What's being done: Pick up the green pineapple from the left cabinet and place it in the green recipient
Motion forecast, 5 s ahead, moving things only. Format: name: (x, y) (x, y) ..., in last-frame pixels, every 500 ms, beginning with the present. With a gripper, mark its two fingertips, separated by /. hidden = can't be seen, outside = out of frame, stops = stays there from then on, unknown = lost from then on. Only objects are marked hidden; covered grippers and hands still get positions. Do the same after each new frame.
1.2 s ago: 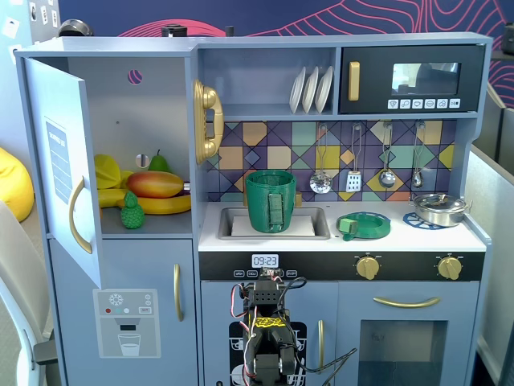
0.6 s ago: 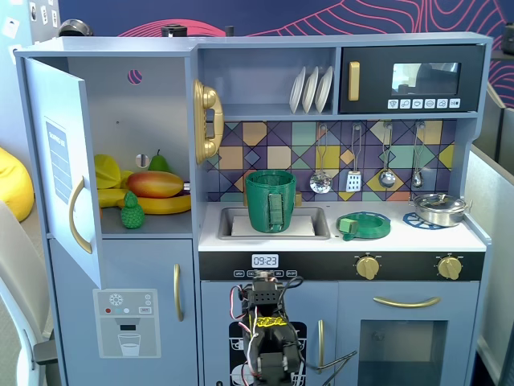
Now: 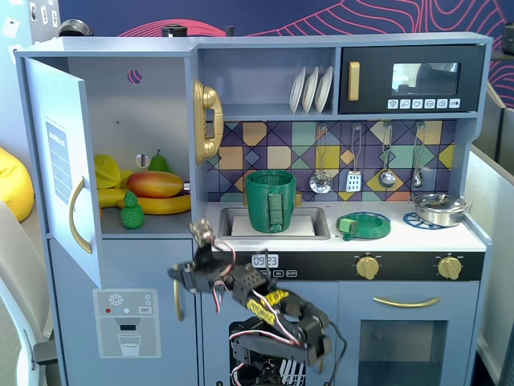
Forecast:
green toy pineapple: (132, 211) (132, 211) (132, 211) (132, 211) (134, 209) (142, 205) (162, 199) (210, 190) hidden hidden hidden
gripper: (172, 260)/(172, 260) (158, 212)/(163, 239) (149, 201)/(154, 232) (141, 199)/(146, 229) (141, 189)/(143, 215) (139, 191)/(141, 197) (156, 183)/(160, 189) (228, 170)/(231, 177) (273, 137)/(275, 144) (280, 136)/(284, 158) (269, 153)/(273, 179)

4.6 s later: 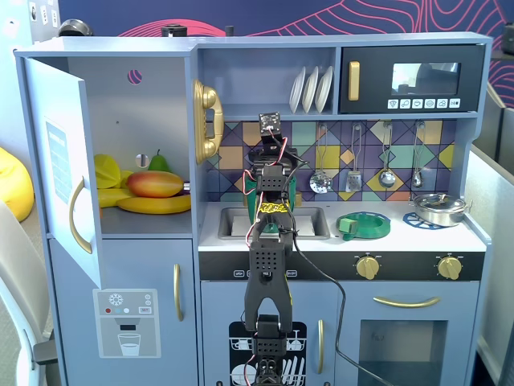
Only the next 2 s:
gripper: (281, 136)/(285, 159) (269, 166)/(272, 194) (272, 266)/(272, 287) (269, 341)/(269, 341) (269, 346)/(269, 346)

